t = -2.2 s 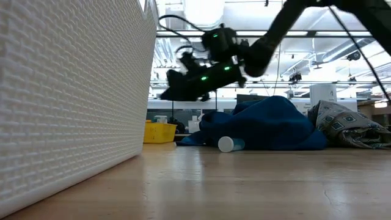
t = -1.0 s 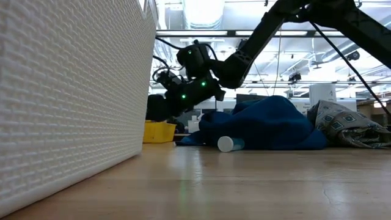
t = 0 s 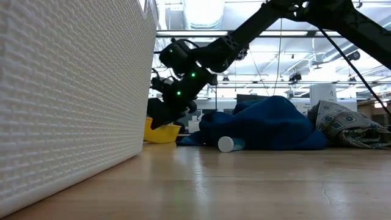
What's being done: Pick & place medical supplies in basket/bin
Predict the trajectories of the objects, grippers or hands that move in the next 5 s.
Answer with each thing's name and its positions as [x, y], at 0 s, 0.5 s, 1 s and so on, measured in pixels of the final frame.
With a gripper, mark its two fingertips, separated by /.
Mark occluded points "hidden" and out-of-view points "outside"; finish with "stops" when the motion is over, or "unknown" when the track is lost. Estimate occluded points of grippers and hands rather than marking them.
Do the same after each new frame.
yellow plastic basket: [158, 131] [164, 131] [161, 129] [159, 126] [160, 122] [164, 119] [163, 122] [163, 126] [162, 129] [163, 133] [163, 134]
robot's right gripper: [153, 128]/[160, 126] [155, 128]/[158, 127] [156, 126]/[157, 126] [157, 116]/[157, 116] [170, 114]/[170, 114] [179, 112]/[179, 111] [181, 120]/[181, 120] [178, 118]/[178, 118] [175, 125]/[176, 126] [169, 99]/[171, 102] [189, 87]/[187, 90]

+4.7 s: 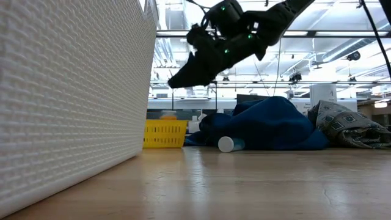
teal bottle with white cap: [232, 144] [232, 144] [232, 144] [232, 144] [232, 144] [231, 144] [230, 143] [213, 111] [185, 75] [165, 73] [159, 104]
robot's right gripper: [169, 85]/[170, 88] [216, 91]/[208, 95] [243, 87]/[226, 91] [245, 132]/[226, 132] [239, 143]/[222, 140] [237, 146]/[225, 143] [233, 145]/[226, 144] [213, 111]/[209, 111] [181, 62]/[180, 66] [159, 63]/[159, 67] [155, 104]/[156, 107]

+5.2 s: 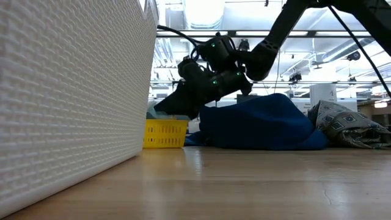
teal bottle with white cap: [157, 114] [159, 140] stops
robot's right gripper: [155, 110]/[156, 112] [155, 108]/[157, 113] [152, 89]/[153, 96] [172, 43]/[172, 52] [229, 53]/[229, 60] [261, 63]/[262, 70] [264, 52]/[264, 61] [265, 54]/[263, 62] [268, 54]/[262, 63] [268, 62]/[264, 67] [285, 108]/[276, 106]

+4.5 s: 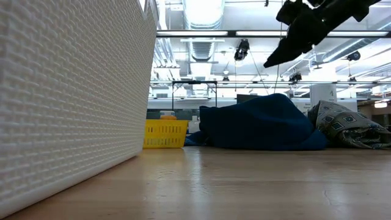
dark blue cloth: [259, 124] [259, 124] [258, 124] [258, 124] [258, 124] [258, 124] [258, 124] [258, 124] [259, 123] [280, 123] [303, 121]
robot's right gripper: [268, 62]/[264, 67] [285, 108]/[276, 106] [264, 108]/[258, 95] [251, 106]/[251, 93] [247, 100]/[249, 91] [240, 84]/[247, 87] [233, 105]/[245, 112] [234, 120]/[248, 129] [240, 111]/[252, 123] [253, 110]/[263, 125] [281, 99]/[282, 122]

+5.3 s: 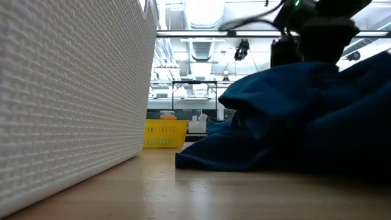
dark blue cloth: [309, 122] [299, 131] stops
robot's right gripper: [302, 95]/[296, 121] [289, 54]/[270, 99] outside/[234, 38] outside/[287, 25] outside/[327, 29] outside/[311, 16] outside/[319, 44] outside/[369, 25] outside/[367, 33] outside outside

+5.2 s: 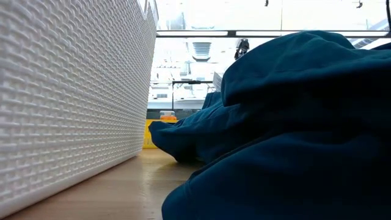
dark blue cloth: [298, 133] [298, 133] [295, 133] [284, 133] [275, 132] [268, 131] [261, 129] [257, 127] [255, 126] [253, 125] [247, 124]
robot's right gripper: outside outside outside outside outside/[373, 39] outside/[365, 16] [390, 37]/[331, 9] [368, 34]/[309, 12] [336, 43]/[281, 22] [323, 38]/[264, 28] [300, 66]/[246, 50]

